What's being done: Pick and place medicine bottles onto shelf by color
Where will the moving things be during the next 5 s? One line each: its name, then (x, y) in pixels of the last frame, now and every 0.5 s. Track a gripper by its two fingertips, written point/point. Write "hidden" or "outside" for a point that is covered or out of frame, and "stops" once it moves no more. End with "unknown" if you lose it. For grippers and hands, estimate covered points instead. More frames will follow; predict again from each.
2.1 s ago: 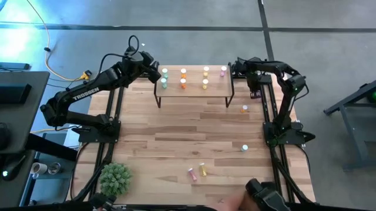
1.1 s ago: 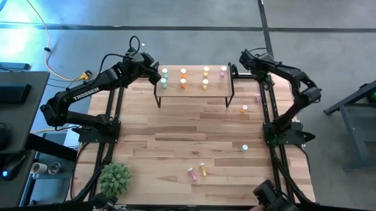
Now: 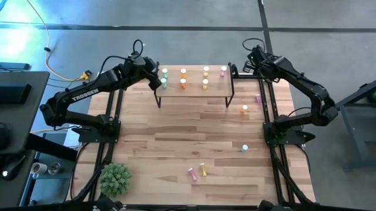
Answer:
pink bottle with white cap: (258, 99) (258, 99) (258, 99) (258, 99) (258, 99) (259, 100) (260, 102) (261, 106) (262, 111) stops
robot's left gripper: (153, 63)/(158, 69) (157, 68)/(162, 75) (159, 71)/(163, 78) (161, 74)/(165, 82) stops
robot's right gripper: (259, 73)/(259, 73) (256, 81)/(256, 81) (257, 93)/(257, 93) (255, 94)/(255, 94) (257, 90)/(257, 90) (256, 91)/(256, 91) (258, 95)/(258, 95) (258, 108)/(258, 108) (258, 106)/(258, 106) (263, 108)/(263, 108) (265, 110)/(265, 110)

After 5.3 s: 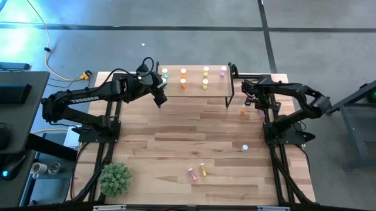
pink bottle with white cap: (260, 112) (252, 110) stops
robot's left gripper: (162, 76)/(166, 83) (162, 76)/(166, 83) (162, 76)/(166, 83) (162, 76)/(166, 83) (161, 75)/(166, 83) (154, 66)/(159, 72) (149, 61)/(155, 68) stops
robot's right gripper: (264, 111)/(264, 111) (261, 115)/(261, 115) (259, 109)/(259, 109) (254, 106)/(254, 106) (253, 108)/(253, 108) (250, 106)/(254, 108) (251, 105)/(253, 109) (250, 106)/(252, 111) (251, 109)/(253, 113) stops

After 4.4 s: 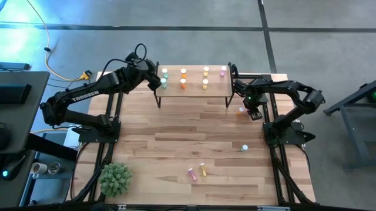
pink bottle with white cap: (251, 112) (252, 111) hidden hidden hidden (216, 81) (208, 84) (200, 87) (195, 87) (190, 88) (189, 88)
robot's left gripper: (149, 61)/(155, 68) (149, 61)/(155, 68) (150, 62)/(155, 68) (156, 67)/(161, 74) (164, 79)/(167, 86) (178, 85)/(179, 92) (188, 83)/(188, 91) (194, 84)/(194, 91) stops
robot's right gripper: (250, 111)/(252, 115) (250, 112)/(252, 114) (253, 99)/(254, 101) (248, 77)/(249, 79) (231, 71)/(232, 71) (218, 84)/(218, 82) (207, 91)/(207, 88) (195, 93)/(195, 90) (189, 96)/(189, 93) stops

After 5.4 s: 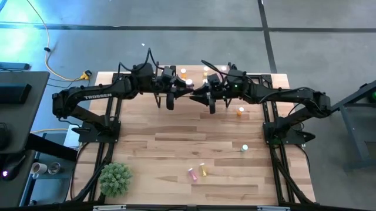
pink bottle with white cap: (189, 87) (188, 87) (187, 90) (186, 91) (186, 92) (186, 91) (187, 91) (187, 91) (205, 79) (219, 77) (222, 83)
robot's left gripper: (194, 86)/(194, 90) (191, 86)/(192, 89) (189, 89)/(190, 93) (188, 90)/(189, 94) (187, 91)/(188, 95) (188, 90)/(189, 93) (188, 90)/(189, 93) (188, 89)/(189, 95) (183, 80)/(186, 89) stops
robot's right gripper: (190, 97)/(190, 93) (200, 95)/(201, 92) (208, 71)/(209, 65) (193, 82)/(194, 73) (185, 92)/(186, 83) (185, 94)/(185, 85) (185, 91)/(185, 87) (185, 92)/(186, 88) (201, 74)/(203, 71) (217, 76)/(219, 72) (220, 81)/(223, 78)

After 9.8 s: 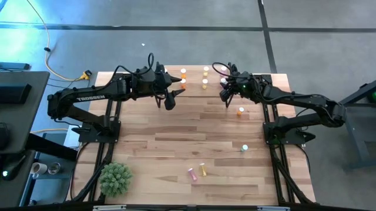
robot's left gripper: (182, 81)/(185, 90) (182, 81)/(185, 90) (180, 81)/(183, 90) (178, 79)/(181, 88) (169, 80)/(172, 89) (162, 83)/(164, 92) (161, 85)/(163, 94) stops
robot's right gripper: (221, 83)/(225, 79) (221, 76)/(225, 73) (221, 94)/(225, 90) (221, 116)/(226, 113) (204, 126)/(207, 124) (196, 137)/(200, 133) (204, 159)/(210, 155) (202, 167)/(210, 163) (200, 175)/(208, 170) (202, 175)/(206, 172) (197, 164)/(199, 162)

